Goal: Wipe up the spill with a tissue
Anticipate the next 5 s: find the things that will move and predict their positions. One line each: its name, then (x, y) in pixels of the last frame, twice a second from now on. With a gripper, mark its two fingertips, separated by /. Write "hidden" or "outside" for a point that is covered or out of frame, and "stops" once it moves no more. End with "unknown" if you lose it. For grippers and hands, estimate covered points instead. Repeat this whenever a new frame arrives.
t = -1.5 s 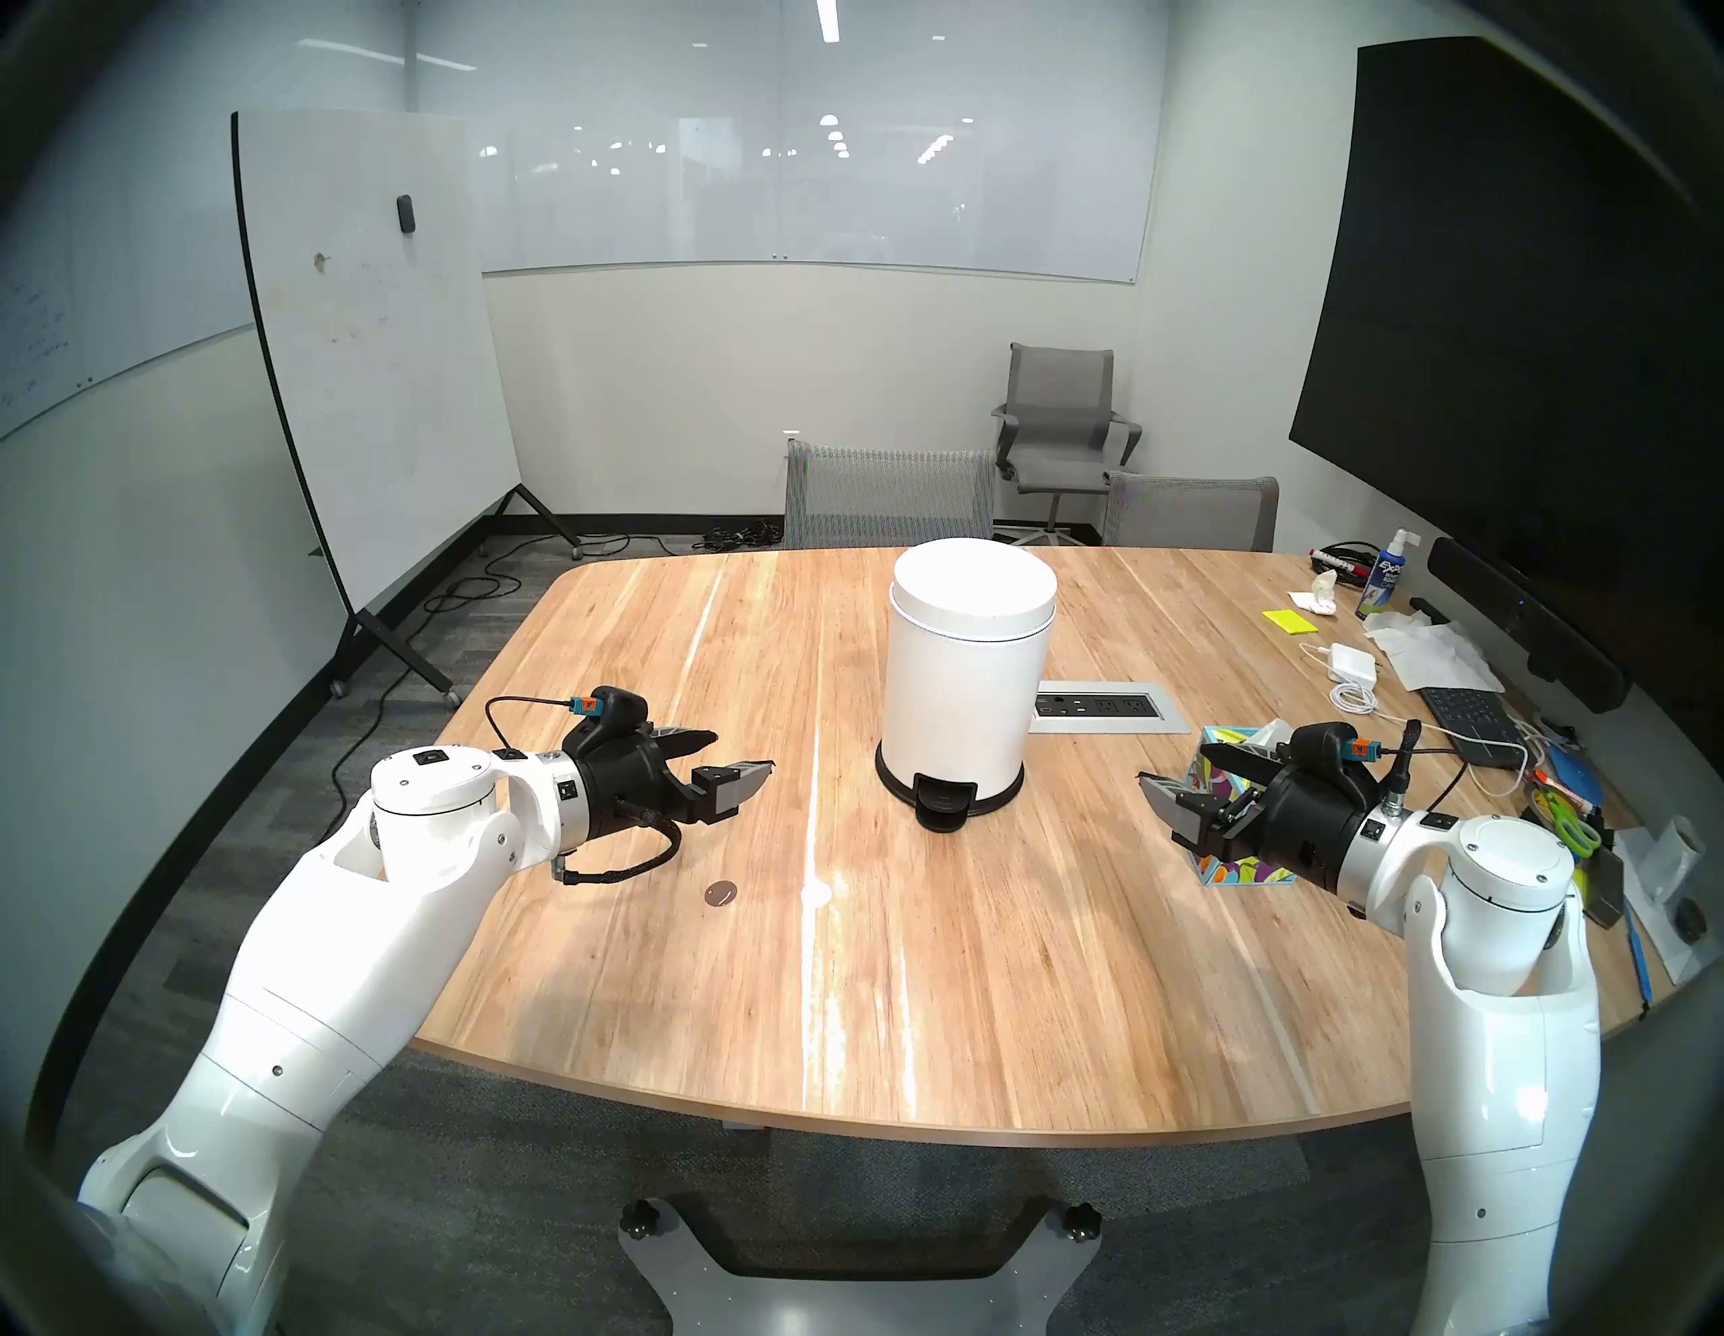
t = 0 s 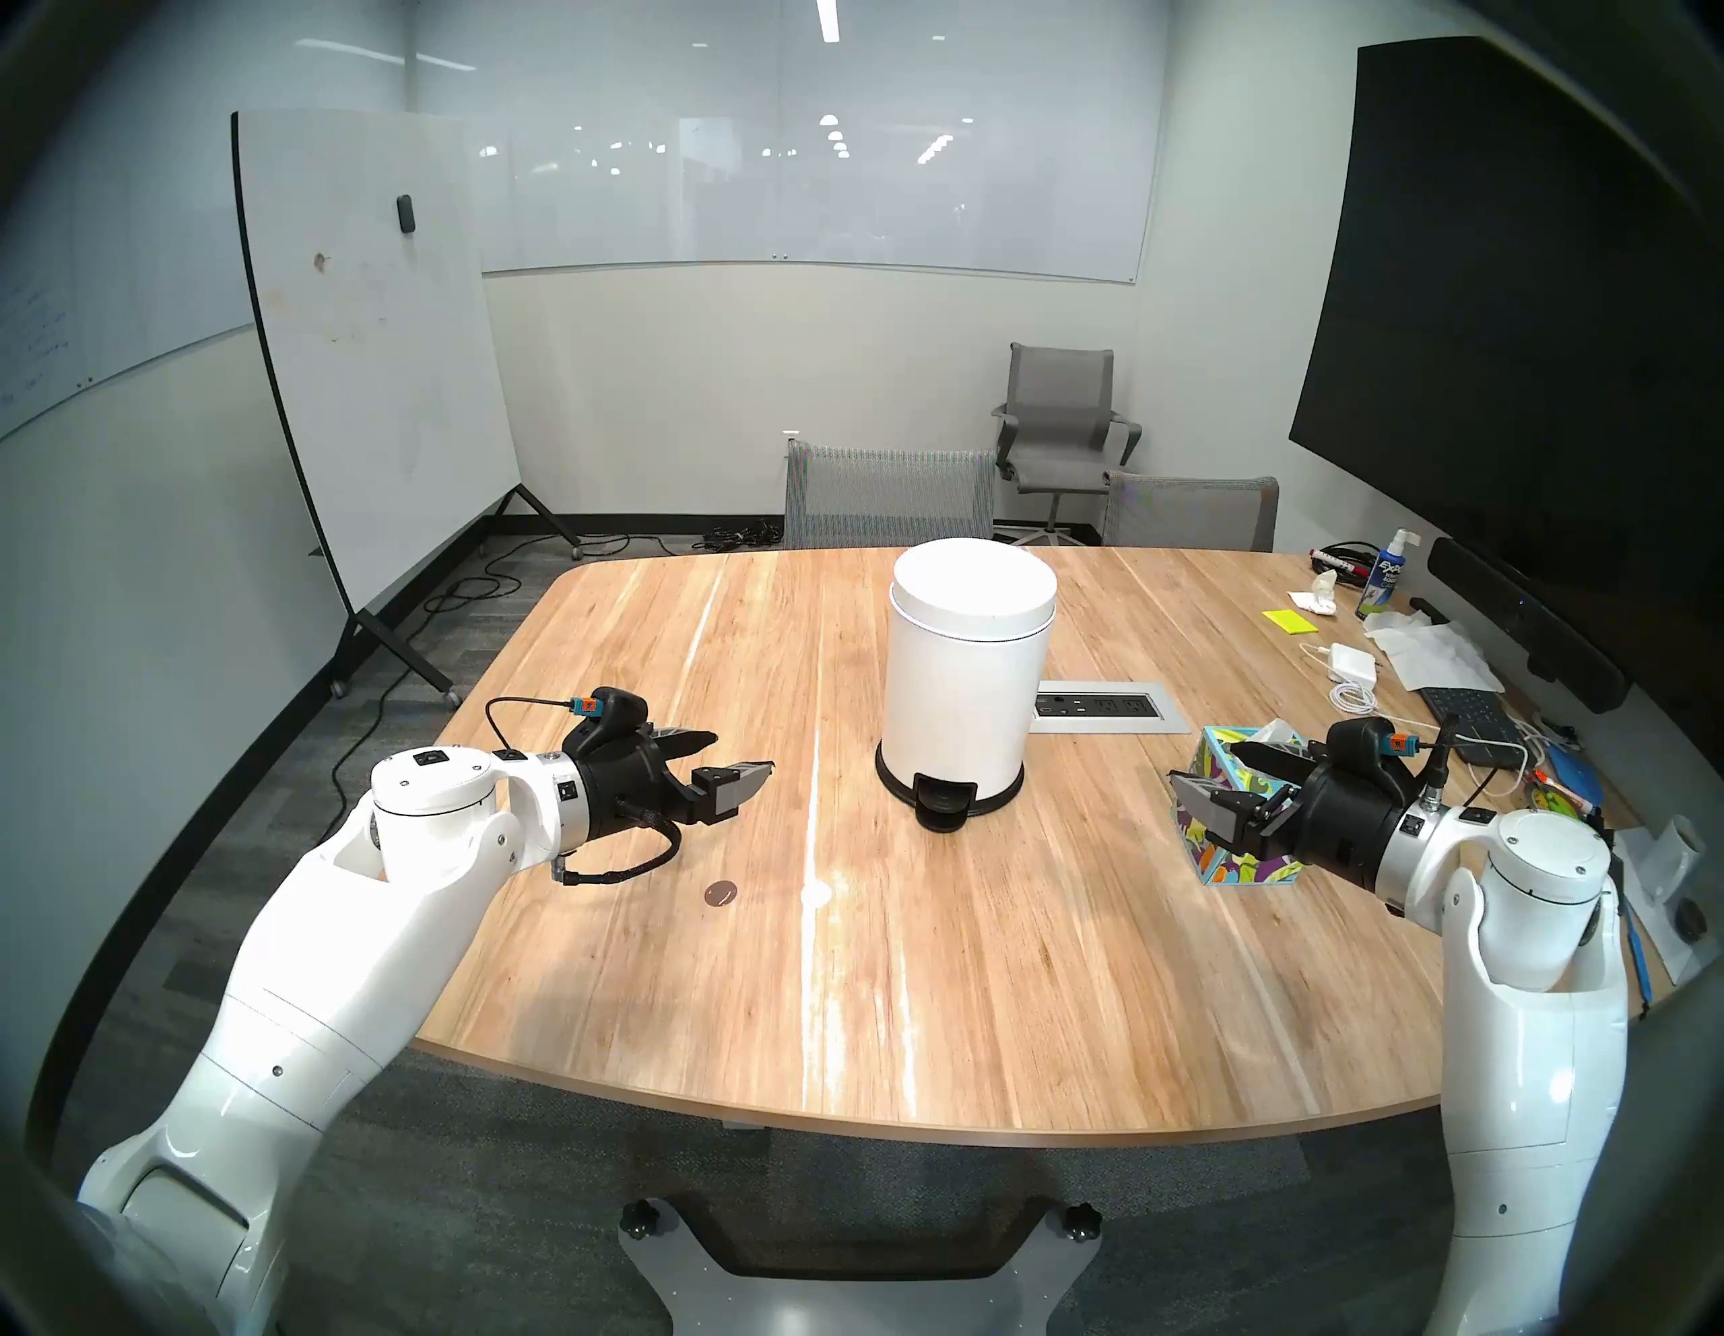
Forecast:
robot's right gripper: (1228, 749)/(1170, 776) (1242, 745)/(1184, 768) (1269, 738)/(1210, 757) (1316, 742)/(1259, 761) (1325, 751)/(1270, 772) (1304, 770)/(1251, 784) (1295, 759)/(1242, 772) (1307, 774)/(1252, 784) (1303, 768)/(1276, 774) (1312, 753)/(1264, 764) (1303, 745)/(1251, 755)

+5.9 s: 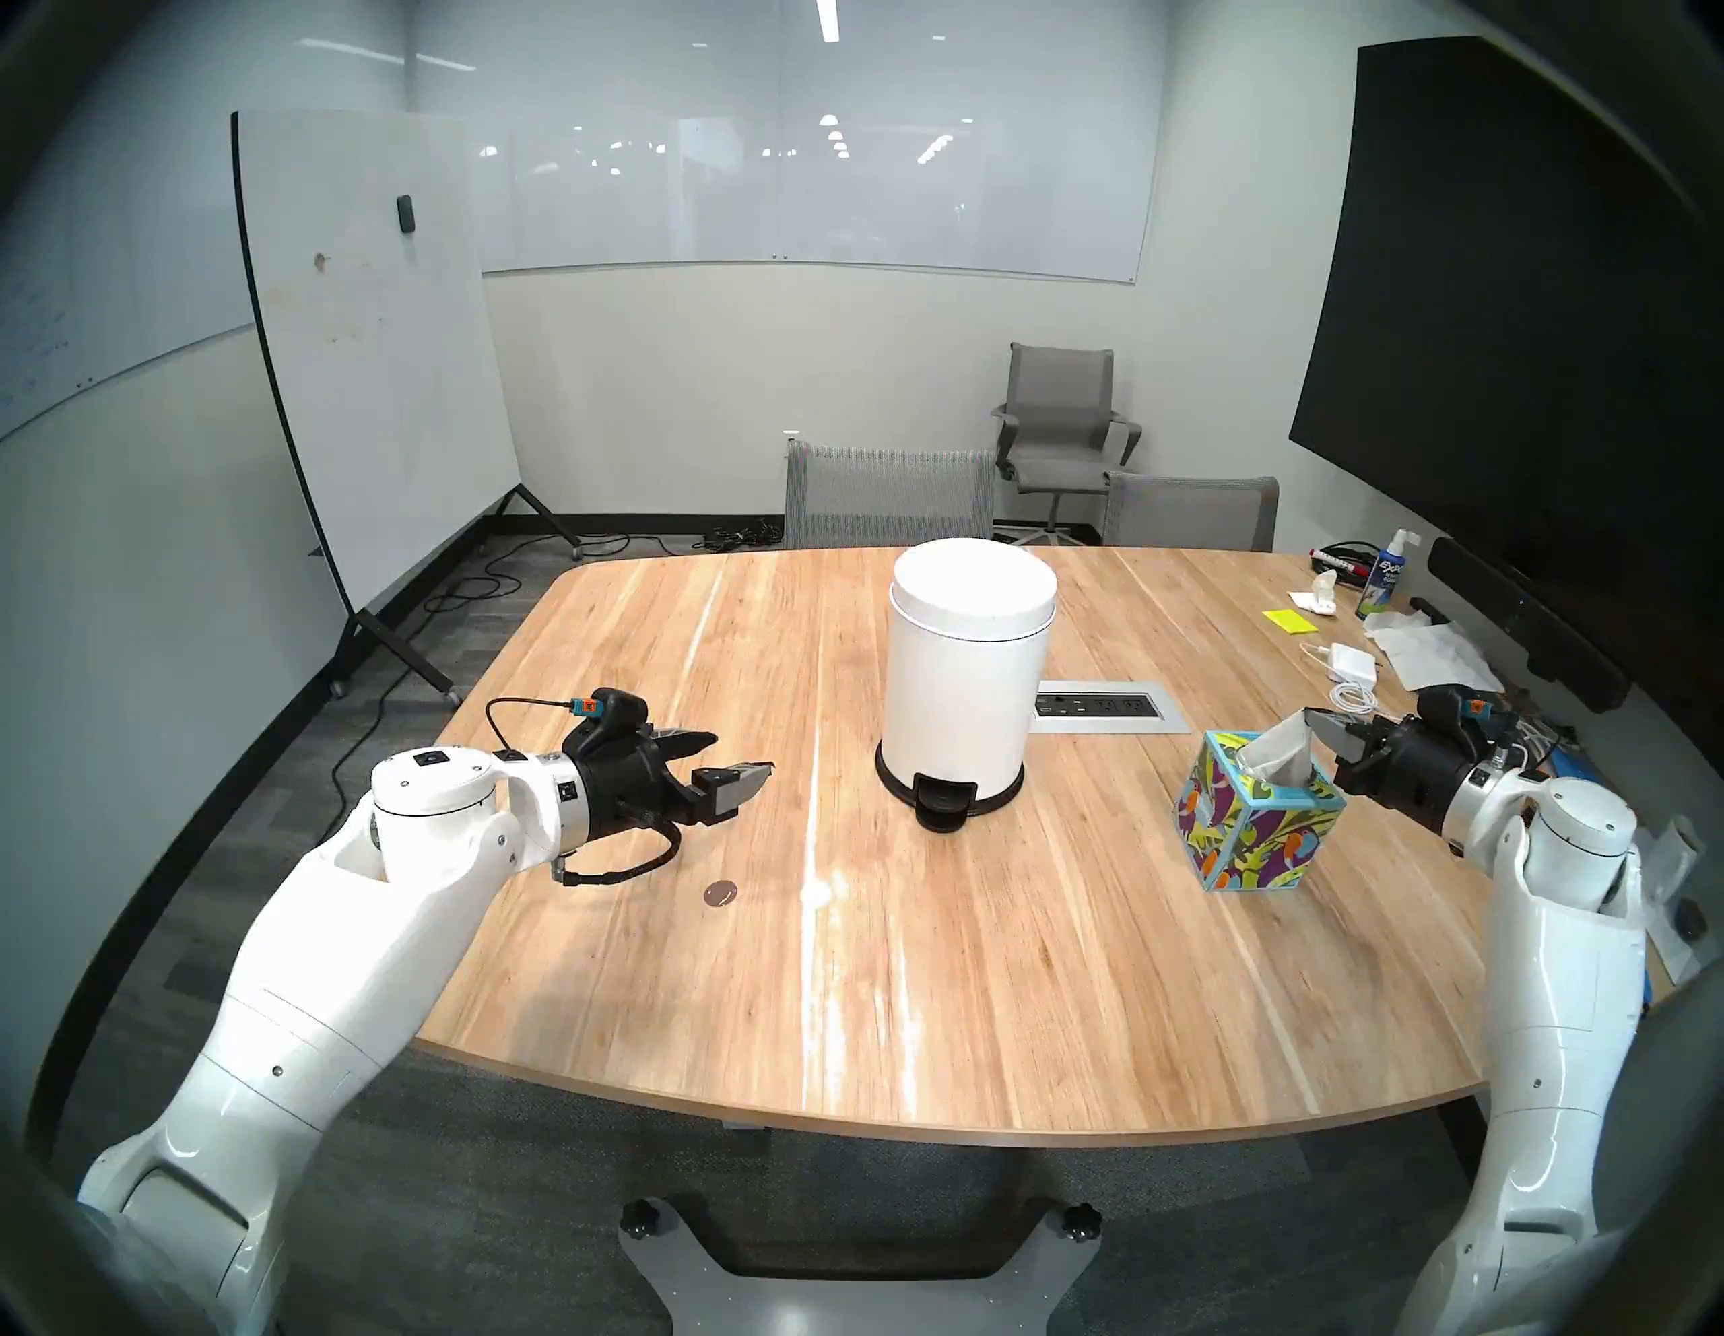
white tissue: (1280, 749) (1285, 729) (1275, 718) (1226, 741) (1086, 800) (1064, 797) (1031, 815) (999, 832) (970, 843) stops
robot's left gripper: (719, 735)/(771, 761) (719, 736)/(771, 762) (719, 736)/(771, 762) (719, 736)/(771, 762) (719, 736)/(771, 762) (719, 736)/(771, 762) (718, 736)/(771, 762) (718, 736)/(771, 762) (720, 739)/(770, 767) (732, 743)/(773, 788) (754, 766)/(786, 818)
robot's right gripper: (1306, 712)/(1305, 713) (1309, 662)/(1307, 663) (1295, 637)/(1293, 638) (1241, 649)/(1239, 651) (1171, 673)/(1168, 675) (1110, 688)/(1108, 690) (1060, 706)/(1057, 707) (1025, 725)/(1024, 727) stops

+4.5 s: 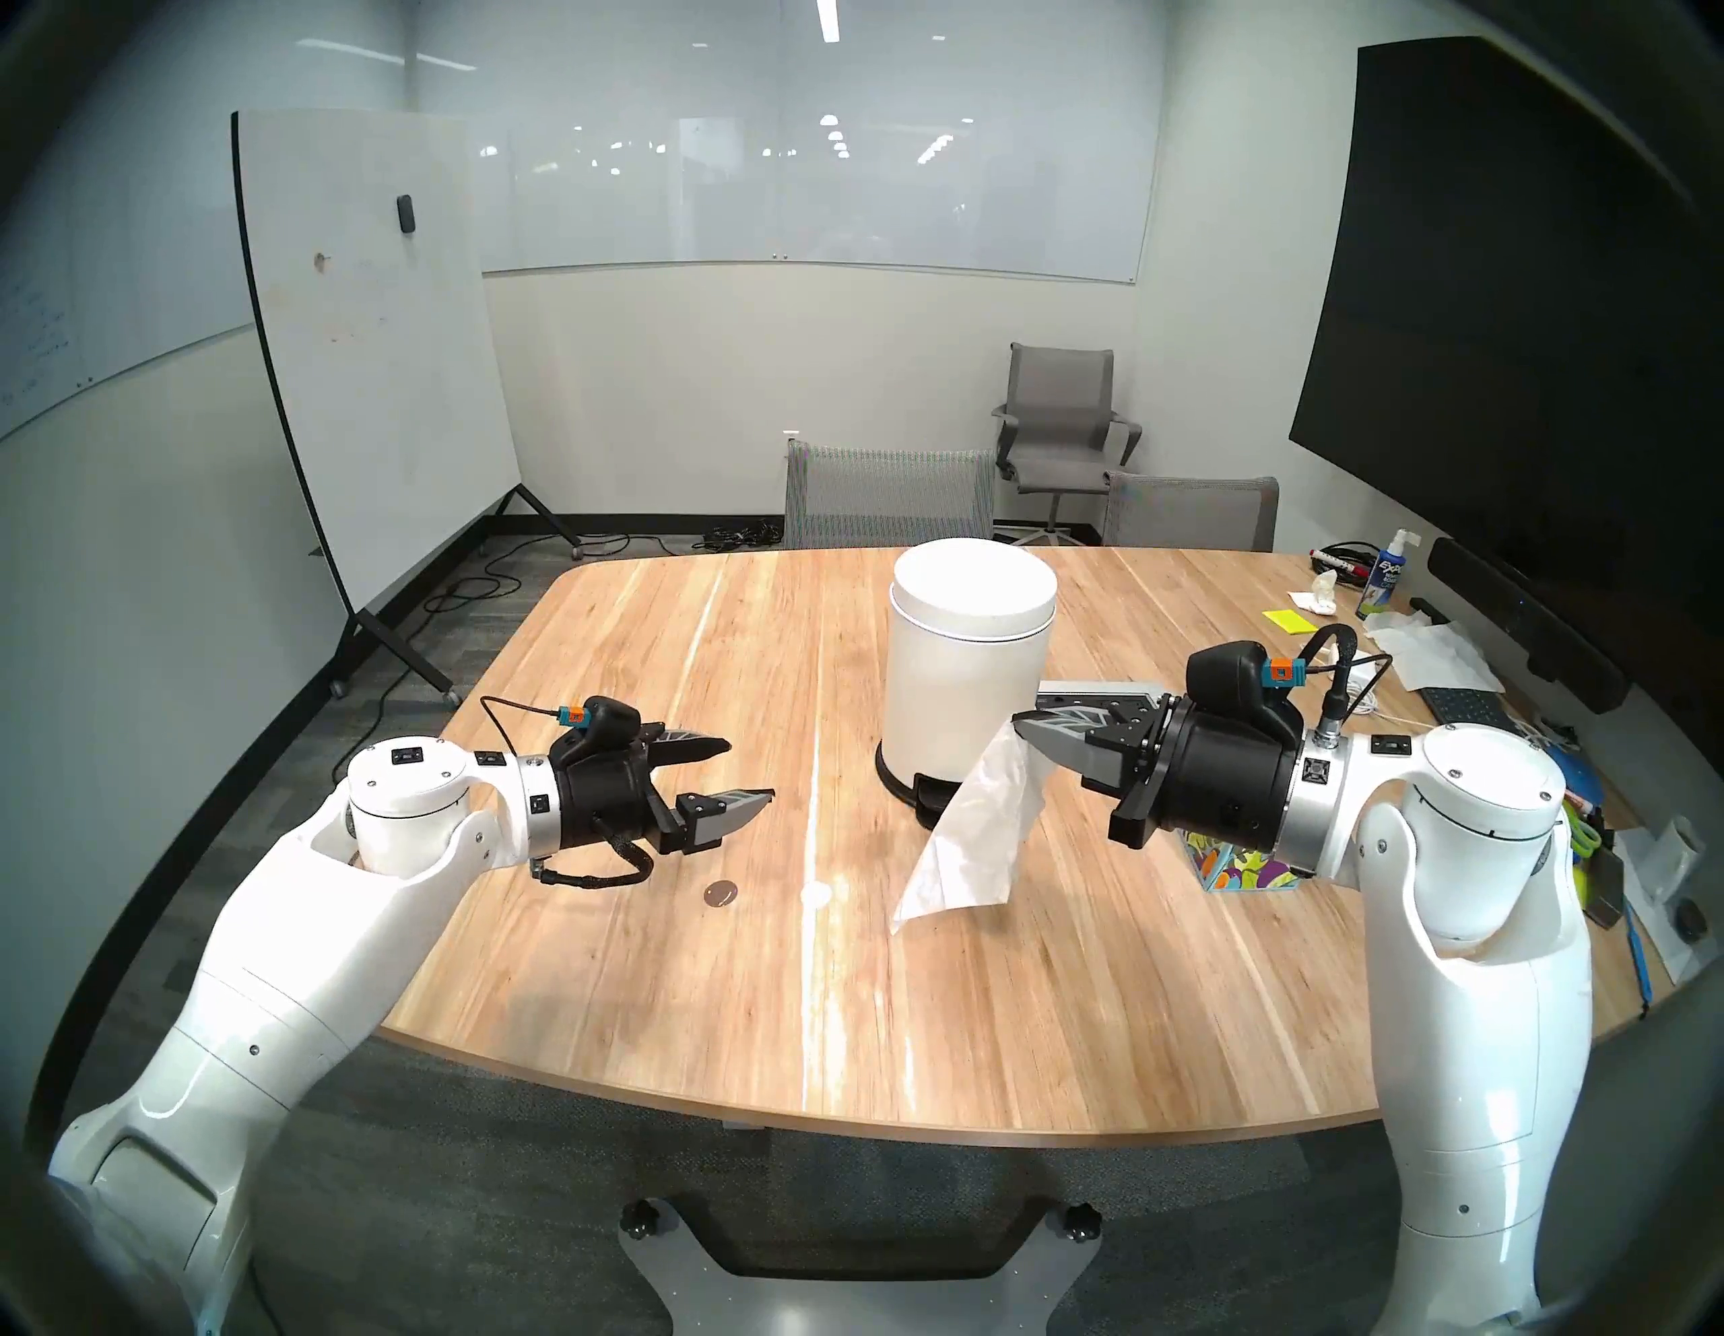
white tissue: (975, 840) (983, 846) (977, 842) (971, 838) (970, 831) (944, 828) (936, 827) (935, 833) (925, 839) stops
robot's left gripper: (732, 743)/(773, 788) (754, 766)/(786, 818) (763, 774)/(793, 827) (779, 783)/(810, 838) (801, 795)/(834, 854) (823, 811)/(857, 872) (836, 795)/(875, 852) (849, 792)/(888, 851) (858, 819)/(891, 874) (872, 849)/(873, 852) (854, 828)/(855, 830)
robot's right gripper: (1018, 723)/(1016, 724) (1020, 726)/(1018, 728) (1011, 730)/(1009, 732) (1010, 722)/(1008, 724) (1005, 712)/(1004, 714) (983, 705)/(982, 707) (970, 703)/(968, 705) (956, 718)/(954, 720) (955, 717)/(953, 719) (952, 717)/(950, 720) (963, 727)/(961, 729)

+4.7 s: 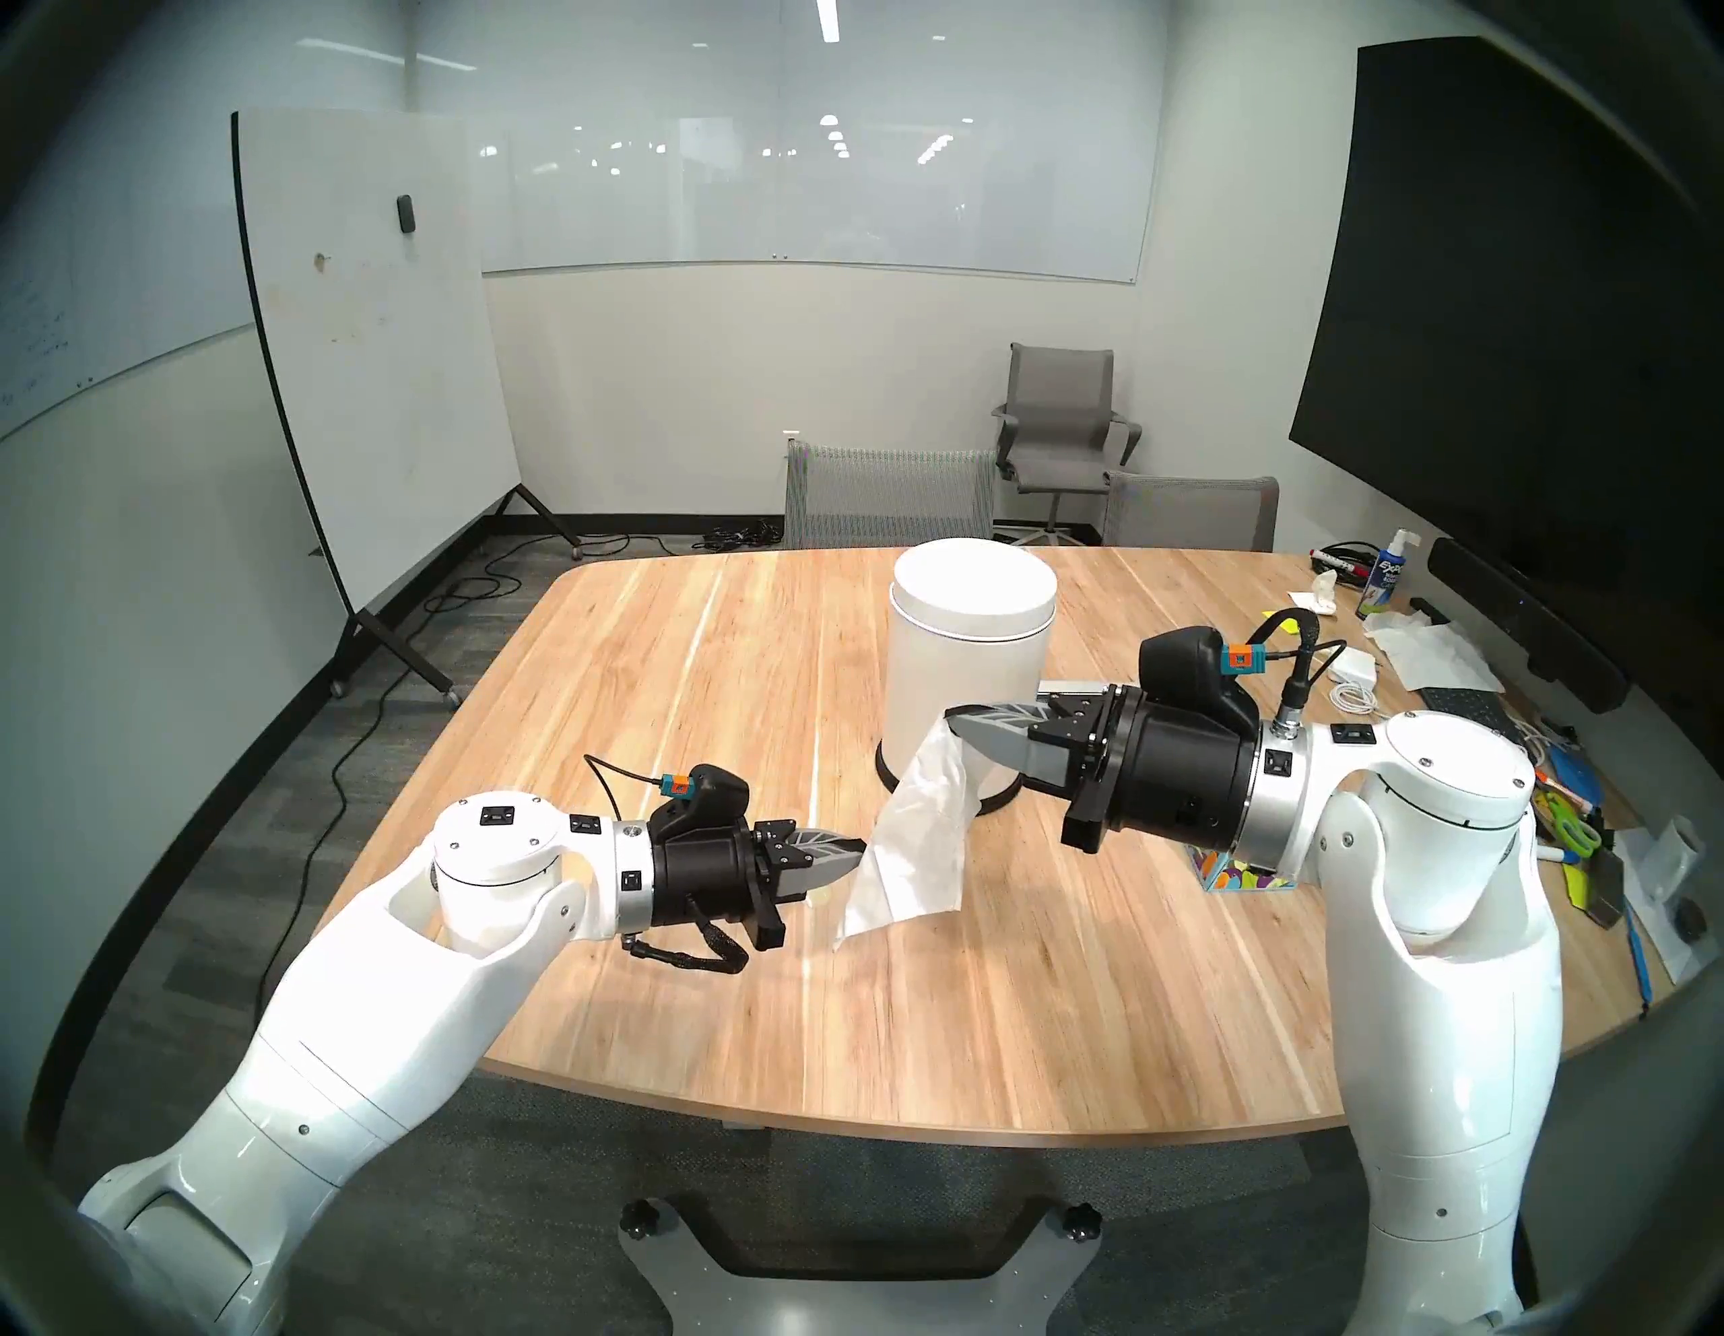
white tissue: (919, 843) (928, 849) (937, 854) (943, 853) (950, 847) (954, 846) (958, 847) (976, 852) (989, 859) (994, 867) (983, 851)
robot's left gripper: (868, 847)/(870, 849) (834, 816)/(835, 818) (788, 805)/(789, 807) (801, 800)/(833, 852) (824, 801)/(862, 861) (835, 800)/(874, 862) (850, 793)/(894, 855) (896, 799)/(945, 865) (935, 821)/(988, 889) (965, 828)/(1021, 898) (988, 852)/(990, 854)
robot's right gripper: (953, 719)/(951, 721) (968, 732)/(966, 734) (975, 734)/(973, 736) (981, 725)/(980, 727) stops

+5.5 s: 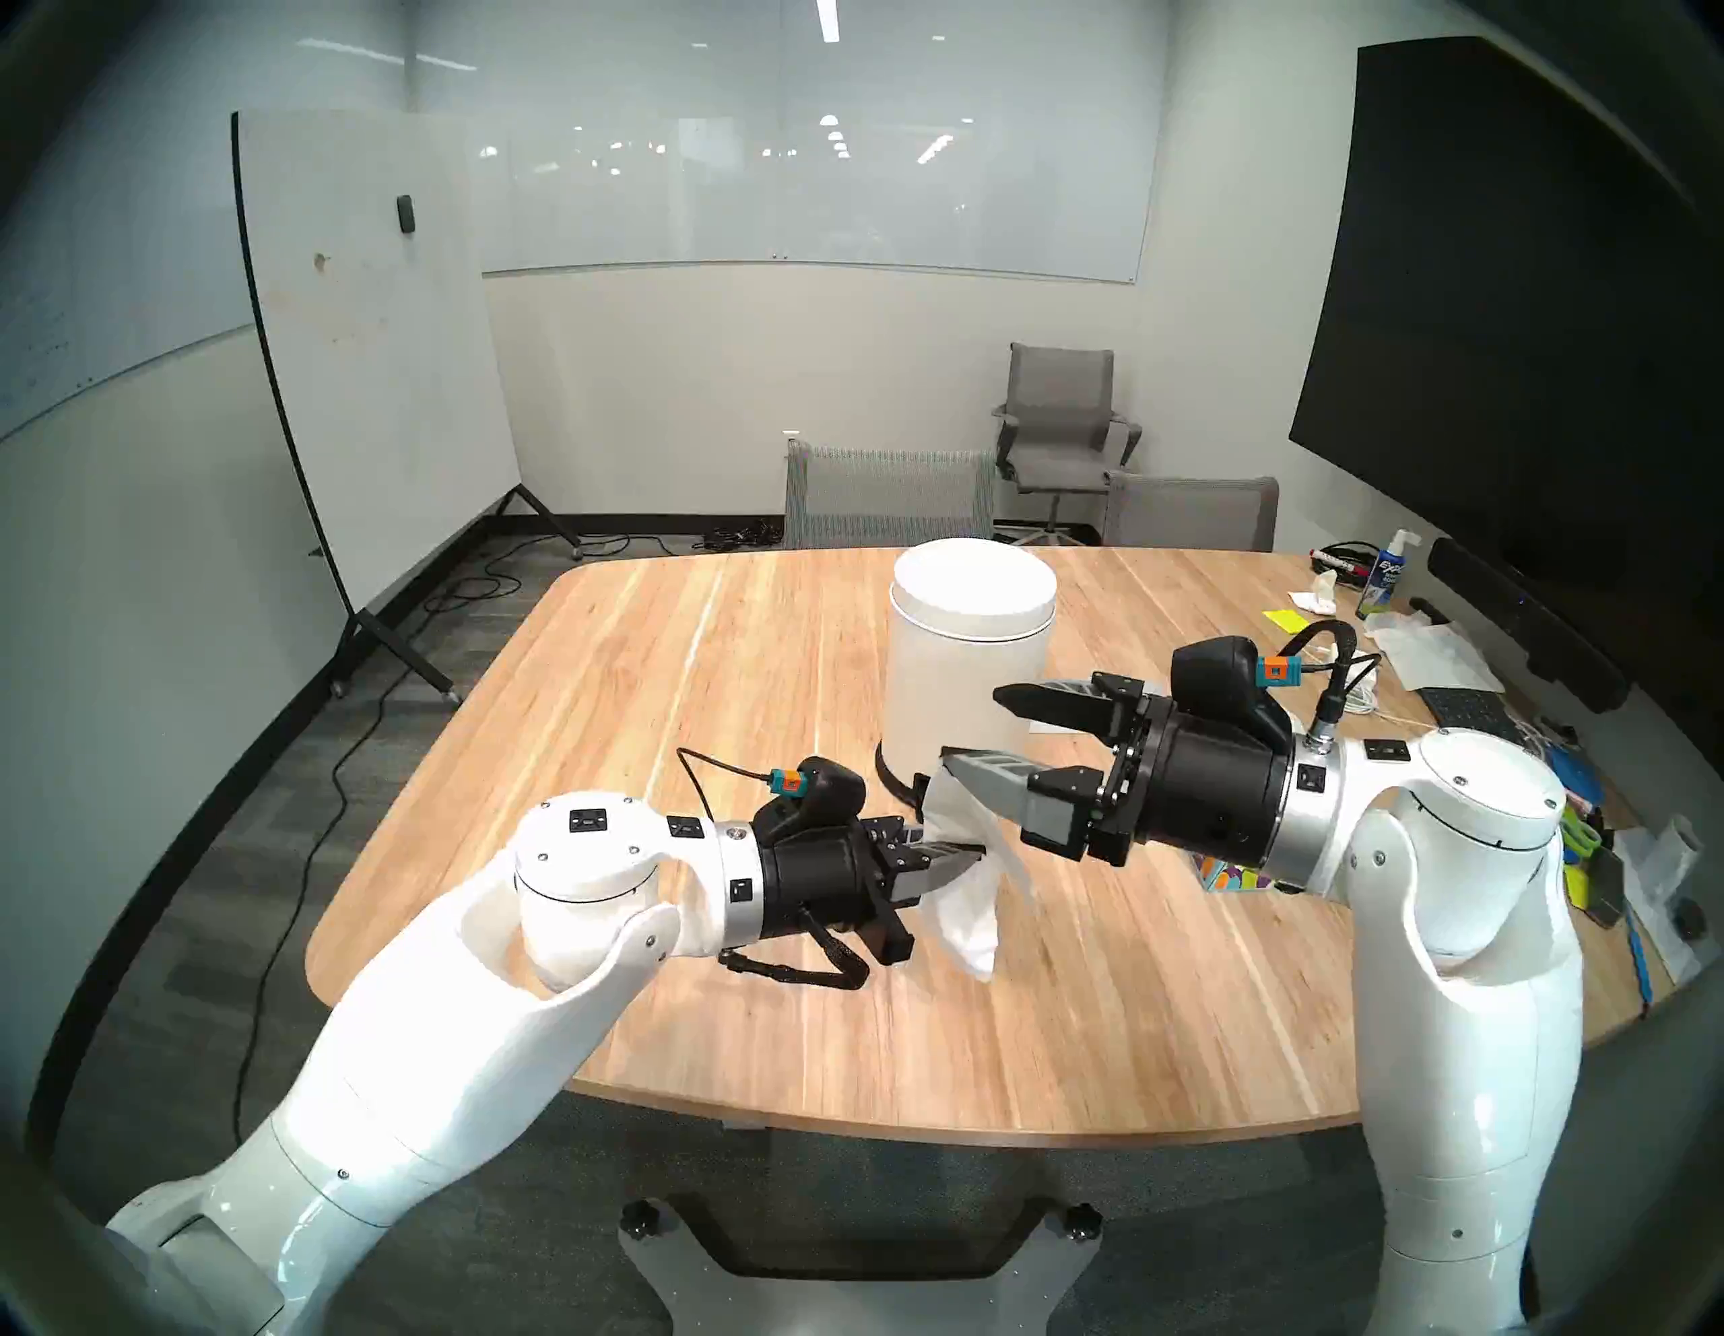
white tissue: (967, 865) (924, 851) (880, 838) (840, 826) (811, 822) (760, 832) (733, 824) (719, 840) (713, 842) (706, 877) (727, 885)
robot's left gripper: (980, 845)/(982, 847) (942, 842)/(944, 844) (884, 813)/(885, 815) (849, 805)/(850, 807) (821, 798)/(823, 800) (772, 806)/(774, 809) (747, 796)/(748, 799) (739, 808)/(739, 810) (729, 799)/(729, 801) (724, 852)/(725, 854) (741, 861)/(742, 863)
robot's right gripper: (977, 721)/(970, 730) (996, 695)/(946, 750) (1008, 691)/(956, 743) (1015, 692)/(961, 742) (1060, 738)/(1009, 788) (1075, 775)/(1026, 830) stops

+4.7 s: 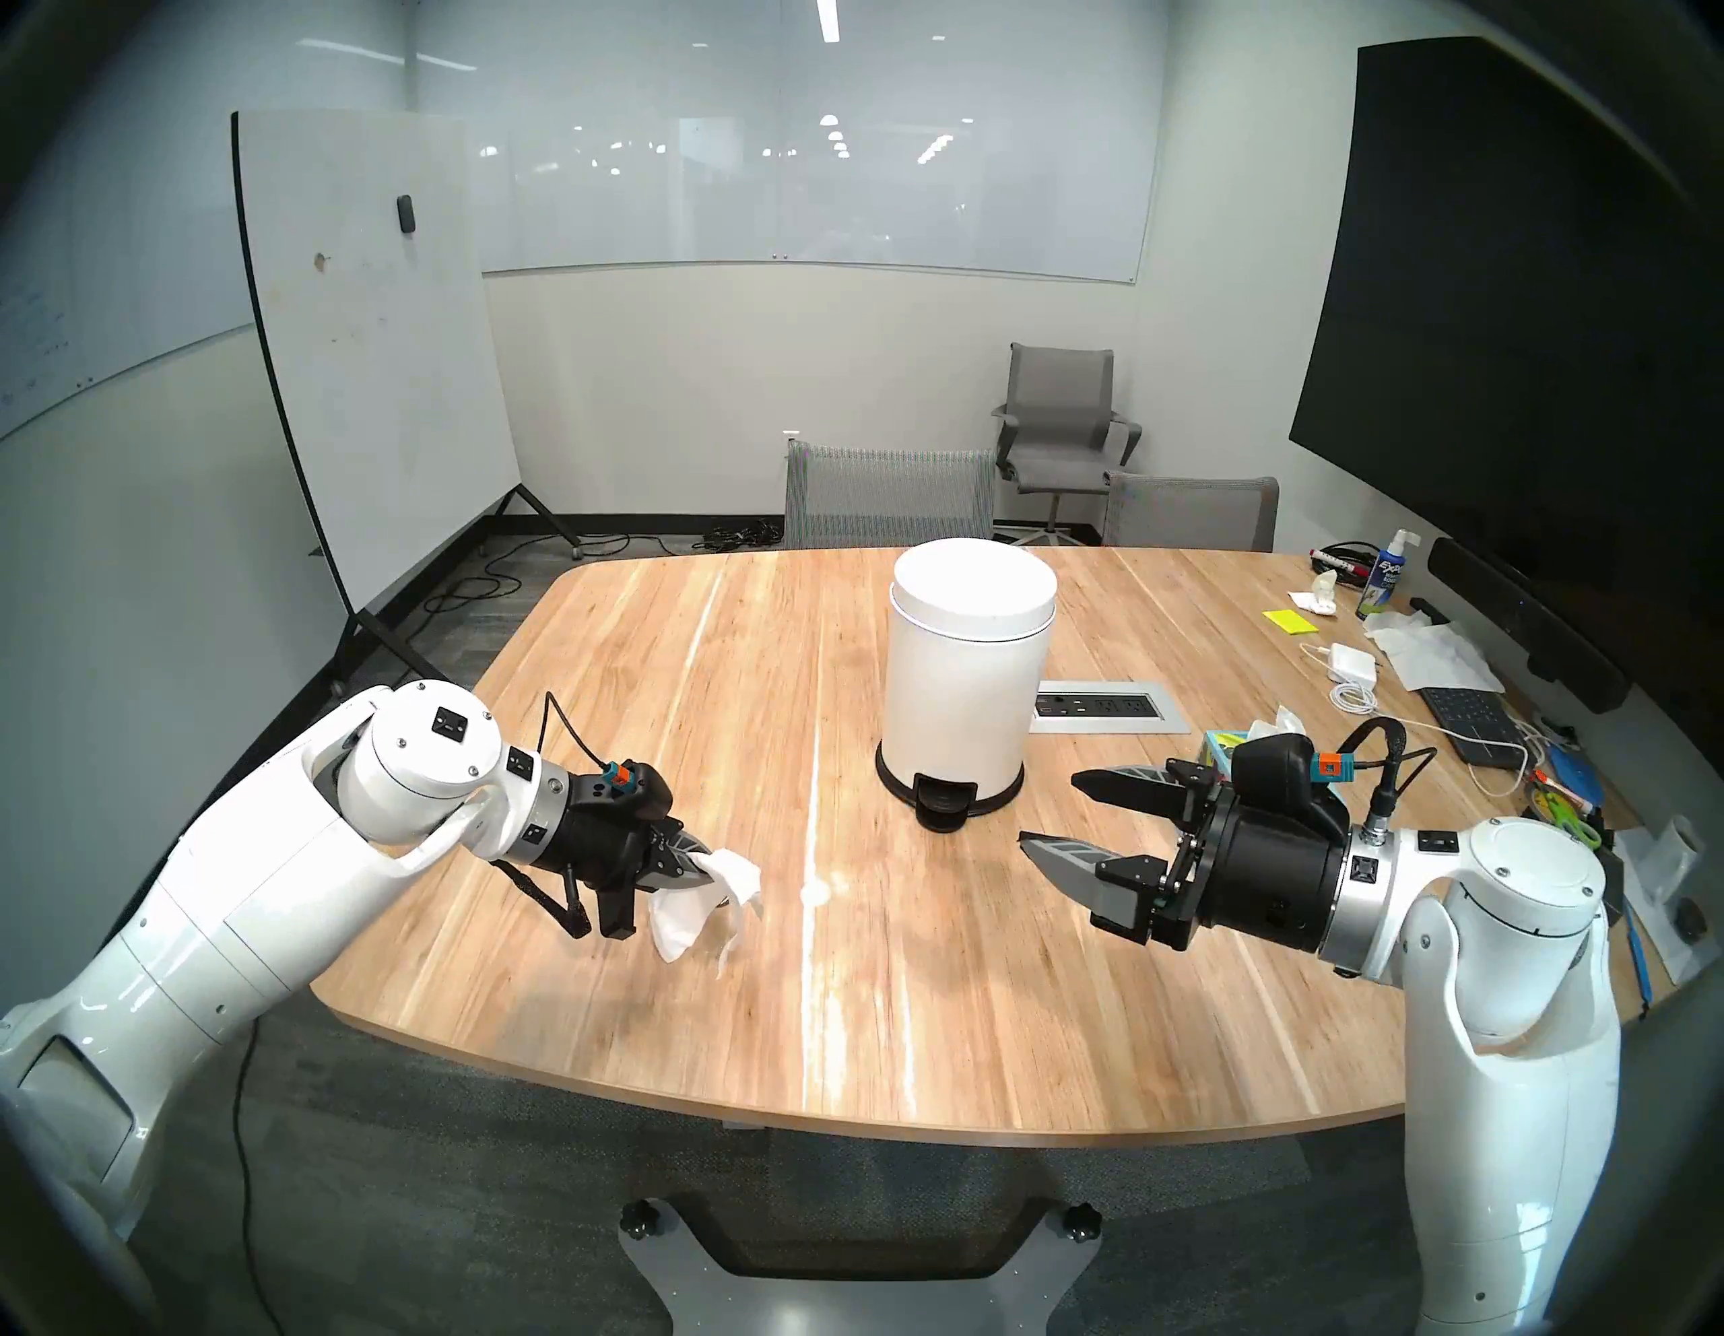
white tissue: (703, 900) (744, 875) (746, 902) (746, 899) (746, 896) (746, 900) (744, 915) (752, 923) (767, 926) (781, 929) (780, 949)
robot's left gripper: (724, 870)/(724, 873) (757, 846)/(757, 849) (754, 870)/(754, 874) (768, 853)/(768, 865) (767, 819)/(766, 893) (761, 789)/(763, 860) (765, 817)/(761, 888) (762, 830)/(755, 901) (773, 830)/(762, 898) (812, 786)/(804, 855) (812, 755)/(811, 825)

